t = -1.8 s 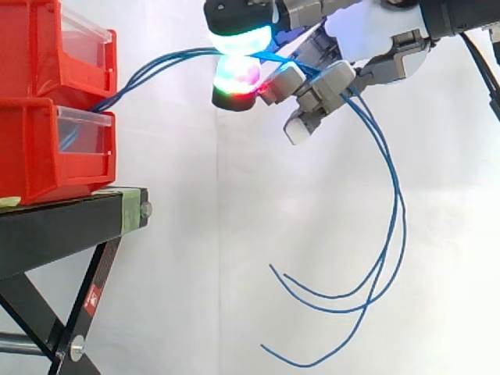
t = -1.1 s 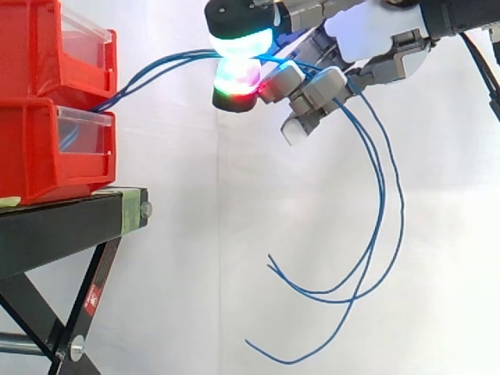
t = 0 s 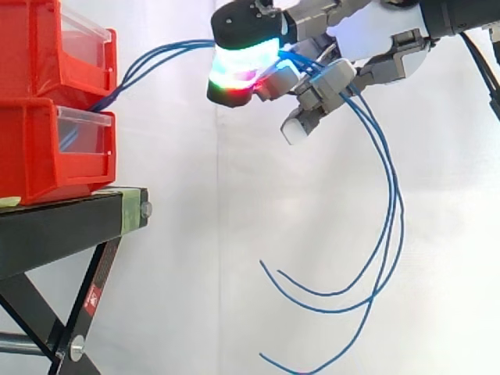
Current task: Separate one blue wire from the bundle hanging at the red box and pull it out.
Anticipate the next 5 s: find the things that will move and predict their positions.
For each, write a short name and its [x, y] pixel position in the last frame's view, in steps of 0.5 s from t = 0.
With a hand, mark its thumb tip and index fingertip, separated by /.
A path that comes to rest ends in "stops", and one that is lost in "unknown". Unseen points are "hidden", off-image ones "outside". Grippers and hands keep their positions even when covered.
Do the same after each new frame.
blue wire: [365, 118] [367, 116] [365, 114] [361, 113] [357, 116] [354, 120] [354, 124] stops
five-fingered robot hand: [244, 63]/[234, 60] [238, 32]/[237, 59] [236, 32]/[239, 58] [237, 41]/[240, 58] [237, 43]/[239, 59] [238, 45]/[238, 60] [241, 53]/[237, 61] [245, 62]/[236, 61] [241, 53]/[237, 60] [238, 45]/[239, 60] [237, 43]/[239, 60]

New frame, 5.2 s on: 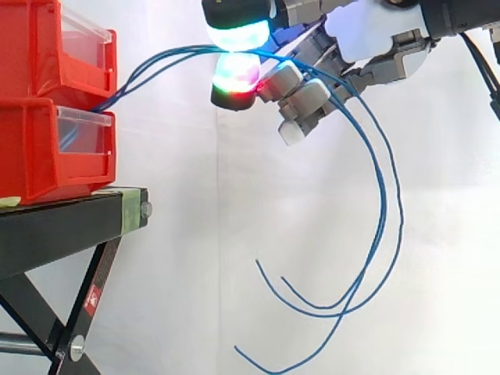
blue wire: [358, 96] [362, 96] [387, 81] [377, 91] [372, 100] [223, 189] [201, 217] [200, 218] [194, 216] [188, 215] [189, 215]
blue wire: [332, 96] [330, 98] [330, 100] [334, 99] [341, 96] [348, 91] [351, 89] [349, 92] [345, 95] [341, 98] [341, 98]
five-fingered robot hand: [237, 44]/[238, 61] [240, 50]/[238, 65] [250, 80]/[235, 63] [243, 55]/[236, 62] [240, 45]/[238, 63] [240, 46]/[240, 63] [239, 44]/[241, 63] [240, 46]/[242, 64] [242, 50]/[243, 66] [243, 53]/[245, 67] [245, 58]/[244, 67]

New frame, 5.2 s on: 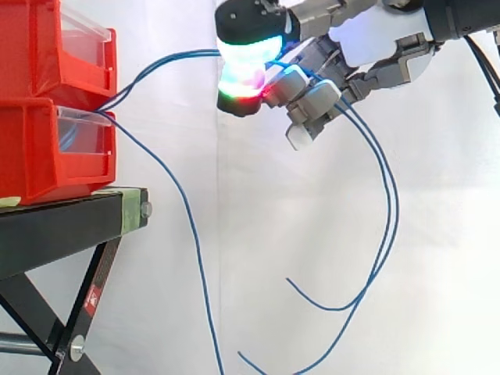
blue wire: [341, 98] [346, 95] [342, 98] [335, 102] [334, 108] [333, 102] [341, 100] [349, 98] [350, 98] [348, 96] [346, 95]
blue wire: [362, 132] [366, 129] [362, 135] [357, 143] [365, 137] [373, 132] [394, 120] [395, 116] [396, 116] [397, 114] [397, 111]
five-fingered robot hand: [246, 60]/[244, 67] [240, 47]/[245, 64] [243, 58]/[243, 65] [246, 71]/[241, 66] [252, 80]/[237, 56] [245, 55]/[240, 56] [240, 35]/[244, 59] [240, 43]/[245, 61] [240, 45]/[245, 61] [241, 42]/[245, 58] [242, 37]/[245, 53]

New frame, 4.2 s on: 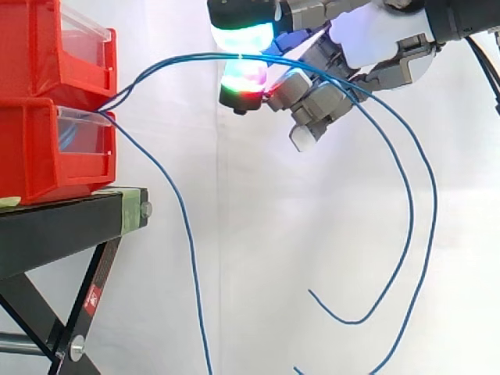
blue wire: [350, 98] [347, 96] [344, 94] [343, 92] [348, 88] [346, 89] [350, 86] [353, 86] [349, 88] [364, 72] [394, 42]
blue wire: [396, 116] [397, 113] [398, 109] [403, 100] [427, 65] [418, 60] [415, 66] [396, 88] [395, 91] [397, 90] [400, 85]
five-fingered robot hand: [241, 45]/[245, 61] [242, 40]/[245, 56] [243, 35]/[245, 51] [244, 30]/[244, 46] [243, 26]/[243, 44] [243, 26]/[243, 43] [244, 28]/[245, 45] [244, 29]/[245, 46] stops

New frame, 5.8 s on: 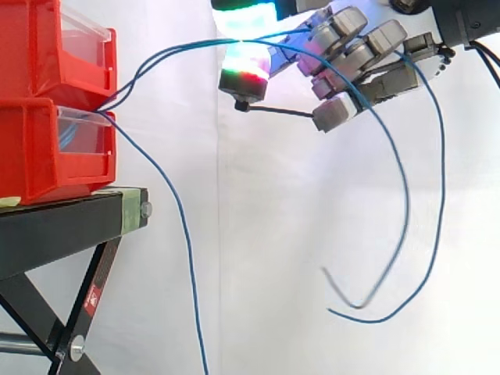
blue wire: [352, 87] [350, 87] [349, 87] [349, 85] [350, 77] [346, 65] [343, 67] [335, 74] [338, 75] [341, 76] [341, 77]
blue wire: [411, 63] [411, 66] [410, 68] [410, 69] [412, 64] [412, 64] [377, 90] [365, 102] [371, 99] [378, 96] [382, 95]
five-fingered robot hand: [244, 33]/[248, 48] [243, 31]/[248, 46] [243, 29]/[247, 45] [243, 26]/[246, 42] [242, 16]/[244, 32] [238, 3]/[240, 20] [237, 2]/[238, 19] [238, 2]/[239, 19] [238, 5]/[241, 22] [238, 8]/[244, 25] [238, 9]/[245, 27]

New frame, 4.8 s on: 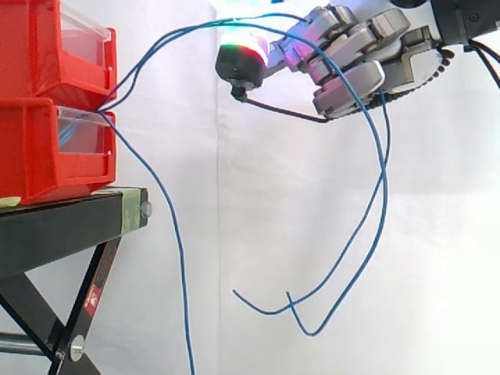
blue wire: [342, 77] [340, 78] [300, 115] [249, 161] [199, 206] [177, 216] [187, 216] [178, 216] stops
blue wire: [382, 95] [382, 95] [382, 95] [381, 96] [381, 97] [377, 96] [361, 70] [363, 69] [359, 69] [354, 69] [354, 70]
five-fingered robot hand: [238, 9]/[245, 27] [238, 9]/[245, 27] [239, 8]/[248, 25] [241, 6]/[251, 22] [242, 4]/[255, 20] [240, 4]/[254, 20] [223, 0]/[237, 2] [220, 0]/[237, 10] [220, 5]/[237, 16] [219, 10]/[237, 22] [219, 11]/[237, 23]

